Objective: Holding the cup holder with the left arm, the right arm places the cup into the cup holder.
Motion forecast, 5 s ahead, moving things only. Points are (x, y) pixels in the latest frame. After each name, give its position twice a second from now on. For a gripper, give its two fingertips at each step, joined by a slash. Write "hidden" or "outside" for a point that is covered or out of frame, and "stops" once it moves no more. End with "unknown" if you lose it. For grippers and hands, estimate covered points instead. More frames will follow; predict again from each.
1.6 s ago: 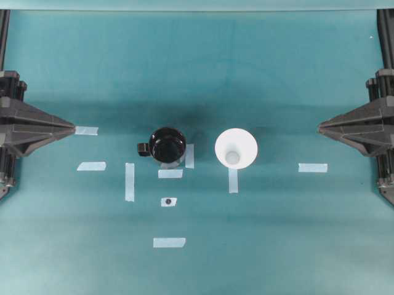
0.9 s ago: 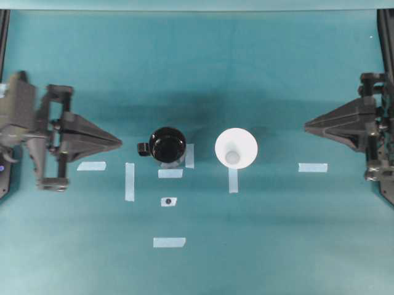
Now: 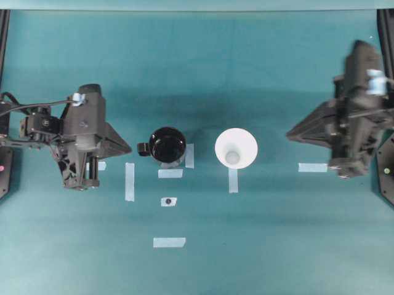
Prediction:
robot's left gripper: (131, 149)/(131, 150) (133, 146)/(133, 148) (138, 148)/(138, 149) (136, 148)/(136, 149) (143, 132)/(140, 163) (147, 130)/(146, 168) (154, 131)/(154, 168) (155, 133)/(155, 169) (155, 134)/(155, 169) (149, 147)/(149, 156) (150, 147)/(150, 156)
robot's right gripper: (289, 136)/(289, 136) (257, 131)/(257, 131) (250, 138)/(250, 138) (245, 136)/(246, 132) (240, 150)/(251, 114) (237, 140)/(248, 104) (238, 142)/(249, 107) (236, 144)/(247, 110) (236, 144)/(247, 110) (237, 135)/(239, 127) (235, 135)/(237, 130)

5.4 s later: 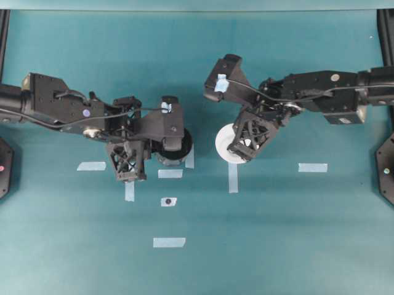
black cup holder: (173, 145) (177, 144) (183, 142) (186, 132) (188, 127) (192, 129) (196, 128) (198, 127) (200, 129) (200, 133) (196, 141)
white paper cup: (236, 144) (239, 140) (241, 137) (245, 135) (246, 119) (234, 100) (217, 108) (208, 117) (208, 121) (207, 126) (204, 133)
robot's left gripper: (153, 145)/(153, 154) (157, 144)/(158, 153) (162, 143)/(162, 151) (166, 132)/(167, 142) (164, 129)/(165, 139) (170, 131)/(170, 141) (174, 129)/(174, 139) (176, 128)/(177, 138) (177, 129)/(177, 139) (178, 132)/(179, 142) (176, 139)/(176, 149)
robot's right gripper: (239, 132)/(239, 131) (242, 128)/(242, 127) (244, 126)/(245, 125) (248, 125)/(249, 124) (249, 110)/(250, 109) (235, 87)/(236, 87) (216, 96)/(216, 95) (210, 105)/(211, 104) (213, 109)/(213, 108) (208, 115)/(219, 102) (203, 117)/(223, 91)

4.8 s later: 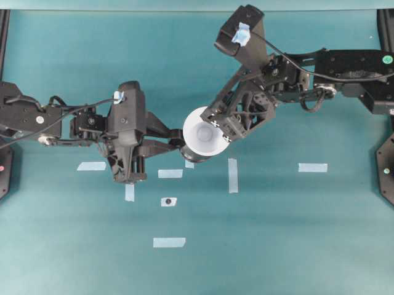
black cup holder: (198, 139) (195, 143) (197, 147) (205, 151) (204, 153) (199, 154) (198, 154) (194, 154) (197, 154) stops
white paper cup: (206, 132) (201, 136) (205, 141) (215, 146) (211, 148) (203, 150) (198, 151) (192, 151) (198, 150) (203, 149) (203, 149)
robot's left gripper: (177, 137)/(177, 147) (171, 141)/(171, 151) (176, 147)/(176, 157) (186, 150)/(186, 159) (187, 152)/(187, 161) (177, 156)/(177, 164) (181, 154)/(181, 163) (176, 151)/(176, 171) (174, 144)/(175, 176) (166, 141)/(167, 174) (168, 139)/(169, 173)
robot's right gripper: (202, 119)/(222, 94) (207, 115)/(227, 89) (214, 119)/(233, 93) (219, 123)/(238, 97) (218, 123)/(238, 98) (214, 127)/(233, 101) (211, 134)/(229, 109) (208, 135)/(226, 110) (209, 136)/(227, 111) (213, 141)/(230, 117) (224, 149)/(240, 123)

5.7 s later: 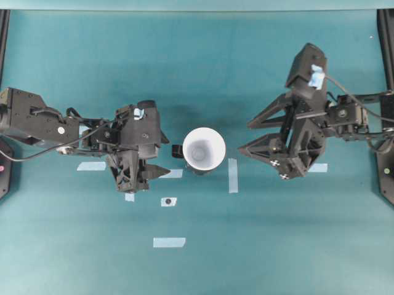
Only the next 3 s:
robot's left gripper: (171, 140)/(171, 173) (171, 143)/(171, 176) (169, 146)/(173, 178) (169, 149)/(172, 182) stops
robot's right gripper: (240, 152)/(252, 124) (245, 164)/(251, 130) (248, 166)/(252, 130) (243, 168)/(247, 133) (243, 166)/(248, 131) (244, 160)/(249, 126) (243, 159)/(248, 125)

